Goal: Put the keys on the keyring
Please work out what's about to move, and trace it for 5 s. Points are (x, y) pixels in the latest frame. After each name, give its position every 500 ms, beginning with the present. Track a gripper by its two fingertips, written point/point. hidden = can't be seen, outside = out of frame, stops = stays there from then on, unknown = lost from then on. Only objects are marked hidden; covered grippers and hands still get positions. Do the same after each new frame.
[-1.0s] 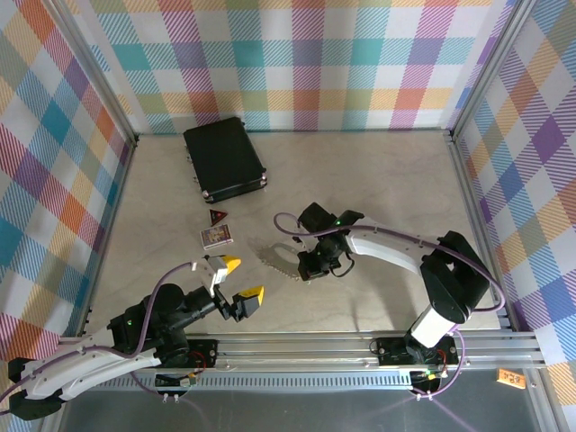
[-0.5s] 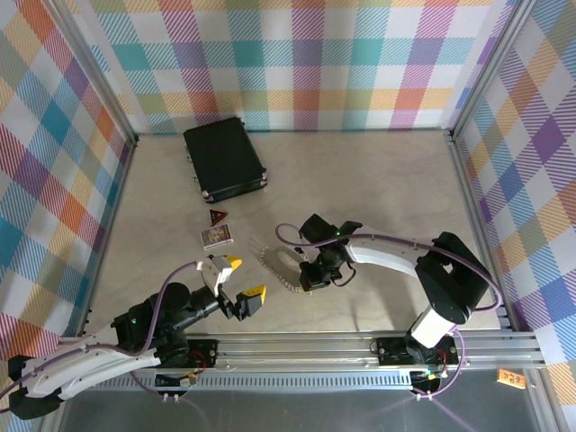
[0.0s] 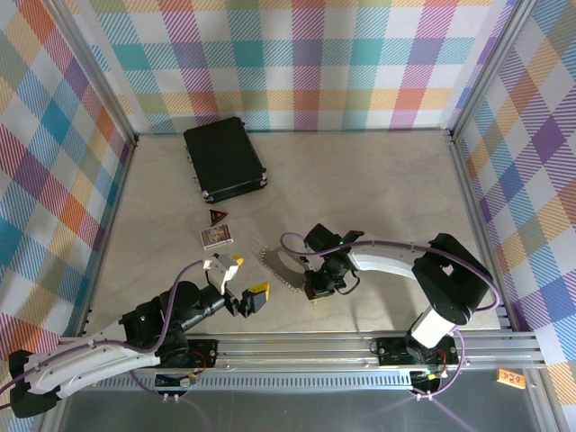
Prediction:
robot's left gripper: (243, 260)/(268, 282) (251, 259)/(275, 281) (243, 256)/(267, 276) (213, 255)/(244, 263) (200, 248)/(235, 253) (175, 234)/(212, 233) (173, 237)/(208, 235) (172, 229)/(205, 226) (174, 220)/(207, 216) (174, 215)/(205, 210) (175, 215)/(206, 210)
robot's right gripper: (310, 298)/(310, 298) (314, 299)/(315, 299) (312, 298)/(319, 296) (314, 282)/(338, 273) (334, 242)/(366, 234) (368, 229)/(402, 227) (379, 239)/(413, 237) (381, 234)/(414, 233) (386, 212)/(418, 214) stops

